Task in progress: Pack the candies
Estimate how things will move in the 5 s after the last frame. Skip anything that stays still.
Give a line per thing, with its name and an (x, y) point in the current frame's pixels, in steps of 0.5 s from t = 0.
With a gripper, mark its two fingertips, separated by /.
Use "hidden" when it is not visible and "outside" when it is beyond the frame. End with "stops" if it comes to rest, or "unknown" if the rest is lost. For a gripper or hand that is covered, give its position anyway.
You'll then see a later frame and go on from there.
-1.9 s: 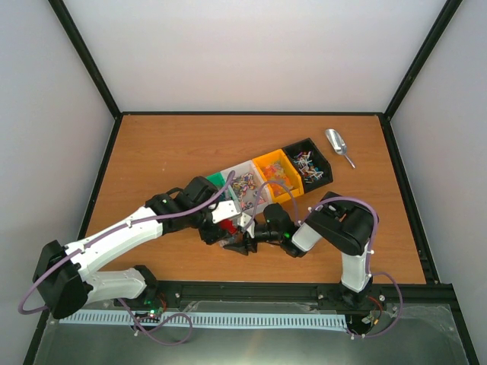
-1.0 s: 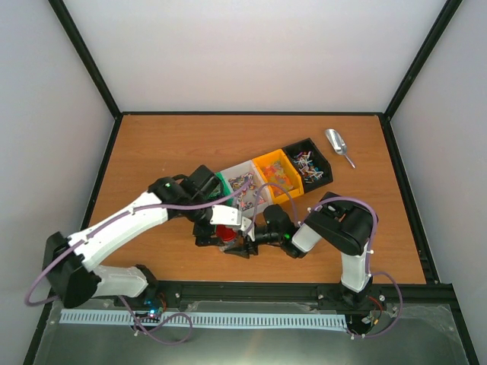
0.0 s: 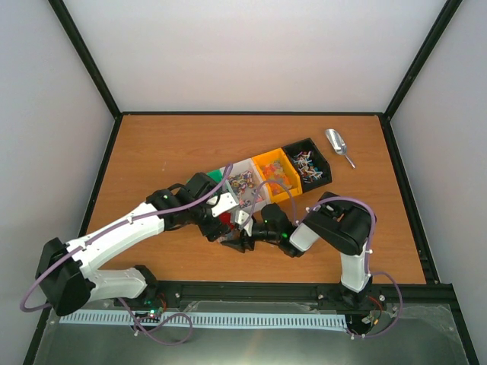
red jar lid: (224, 221) (224, 223) (224, 235) (223, 228) (222, 222) (222, 222) (223, 226) stops
clear candy jar: (227, 233) (227, 234) (226, 243) (225, 238) (225, 233) (224, 233) (224, 236) stops
robot's left gripper: (218, 209)/(230, 231) (222, 217)/(228, 235) (229, 220)/(221, 247) (218, 214)/(224, 242) (219, 207)/(230, 229) (218, 211)/(229, 231) (224, 219)/(226, 238) (221, 213)/(223, 243) (218, 213)/(228, 237) (221, 216)/(228, 234) (227, 219)/(225, 239)
robot's right gripper: (221, 242)/(225, 223) (221, 245)/(224, 225) (223, 254)/(222, 234) (220, 245)/(223, 226) (220, 242)/(223, 223) (219, 242)/(223, 222) (220, 247)/(221, 227) stops

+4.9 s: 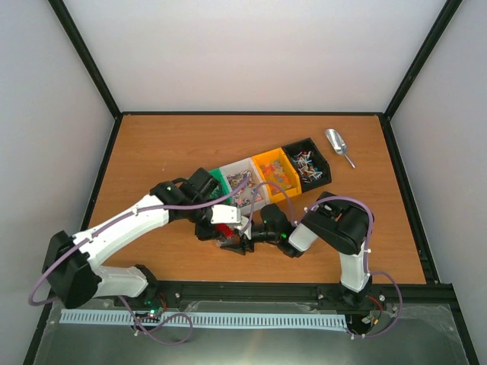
robot's left gripper: (226, 220)/(225, 239) (220, 215)/(223, 244) (218, 213)/(227, 236) (219, 214)/(227, 234) (222, 217)/(226, 236) (228, 216)/(224, 241) (219, 214)/(226, 239) (220, 214)/(229, 233) (223, 217)/(227, 235) (226, 216)/(224, 239) (219, 213)/(226, 239)

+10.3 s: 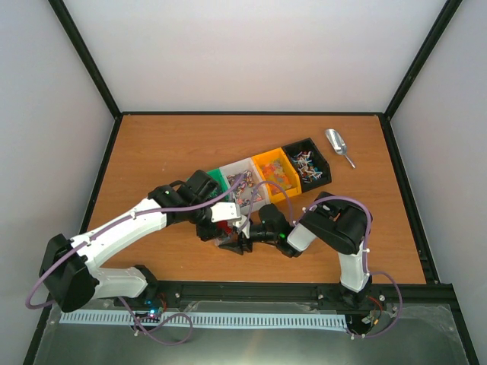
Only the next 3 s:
red jar lid: (224, 224) (224, 225) (225, 227) (230, 230) (236, 233) stops
clear candy jar: (224, 235) (225, 236) (226, 239) (230, 241) (236, 243) stops
robot's left gripper: (224, 217)/(227, 237) (225, 218)/(227, 237) (226, 220)/(228, 239) (233, 222)/(233, 241) (239, 221)/(239, 249) (238, 169)/(245, 200) (172, 140)/(194, 150)
robot's right gripper: (219, 246)/(221, 226) (220, 248)/(223, 225) (228, 248)/(231, 220) (250, 226)/(256, 198) (262, 202)/(273, 177) (260, 159)/(275, 135) (302, 127)/(322, 114)

